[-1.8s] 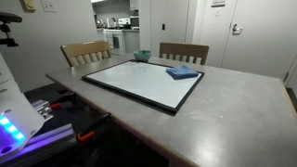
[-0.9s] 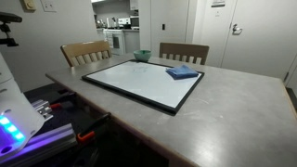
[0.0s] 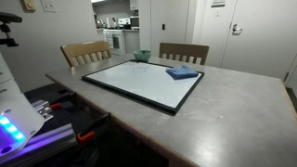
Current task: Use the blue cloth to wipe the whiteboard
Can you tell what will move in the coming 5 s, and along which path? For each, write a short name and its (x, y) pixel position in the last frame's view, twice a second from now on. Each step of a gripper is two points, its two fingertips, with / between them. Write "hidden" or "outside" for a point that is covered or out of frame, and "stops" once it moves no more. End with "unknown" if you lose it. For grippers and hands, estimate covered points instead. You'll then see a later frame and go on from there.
gripper: outside outside outside (165, 0)/(143, 6) (177, 19)/(156, 22) (178, 23)/(158, 25) (185, 45)/(166, 45) (193, 51)/(177, 52) (190, 59)/(176, 61) (188, 66)/(176, 68) (186, 70)/(174, 72)

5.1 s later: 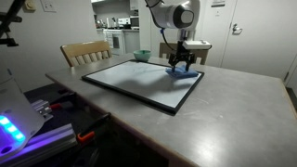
blue cloth: (182, 72) (182, 72) (181, 72) (180, 72) (178, 72) (169, 71) (157, 69) (146, 68) (136, 67) (132, 67) (136, 67)
gripper: (186, 71)/(174, 72) (185, 73)/(173, 75) (185, 74)/(175, 75) (182, 74)/(179, 74) (180, 74)/(179, 74) (170, 73)/(168, 73) (157, 70)/(156, 70) (145, 69)/(144, 69) (133, 68)/(132, 67) (132, 68)/(130, 68) (137, 69)/(135, 69)

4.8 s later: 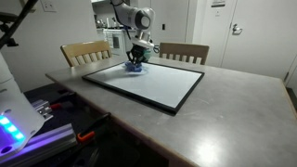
blue cloth: (134, 67) (139, 67) (145, 67) (147, 67) (147, 66) (146, 66) (147, 66) (147, 66) (148, 66) (153, 67) (153, 67)
black-framed whiteboard: (148, 82) (151, 82) (155, 82) stops
gripper: (134, 69)/(132, 68) (143, 69)/(142, 69) (144, 69)/(143, 69) (155, 70)/(153, 70) (154, 69)/(153, 69) (146, 67)/(144, 67) (152, 68)/(151, 68) (155, 69)/(154, 69) (148, 67)/(147, 67) (154, 68)/(153, 69) (156, 69)/(155, 69)

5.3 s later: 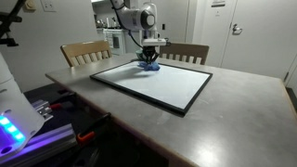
blue cloth: (149, 66) (142, 65) (139, 67) (142, 69) (153, 71) (144, 70) (139, 71) (148, 73) (140, 70) (144, 70) (152, 71)
gripper: (150, 67)/(148, 68) (143, 67)/(142, 67) (139, 69)/(138, 69) (141, 70)/(140, 70) (156, 74)/(154, 74) (143, 71)/(141, 71) (136, 72)/(134, 71) (152, 75)/(150, 76) (142, 72)/(140, 73) (143, 73)/(141, 73) (153, 73)/(151, 74)

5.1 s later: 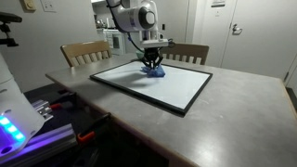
blue cloth: (154, 71) (154, 69) (147, 65) (152, 67) (153, 69) (153, 71) (153, 74) (155, 72) (157, 70) (159, 67) (155, 67)
gripper: (154, 73)/(152, 73) (155, 70)/(154, 70) (147, 67)/(146, 67) (151, 67)/(150, 68) (150, 70)/(149, 70) (146, 73)/(145, 73) (153, 76)/(151, 76) (145, 70)/(143, 71) (149, 68)/(147, 68) (160, 68)/(158, 69) (156, 68)/(155, 68)

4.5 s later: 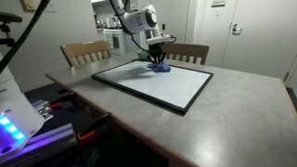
blue cloth: (160, 67) (156, 67) (152, 68) (151, 70) (154, 73) (160, 72) (179, 68) (186, 71) (192, 76) (198, 78) (199, 79)
gripper: (159, 68)/(158, 69) (157, 68)/(156, 69) (149, 68)/(147, 68) (152, 72)/(150, 73) (153, 75)/(152, 75) (160, 71)/(158, 71) (178, 65)/(177, 66) (191, 66)/(189, 67) (191, 74)/(189, 74) (197, 78)/(195, 78) (202, 72)/(192, 73)

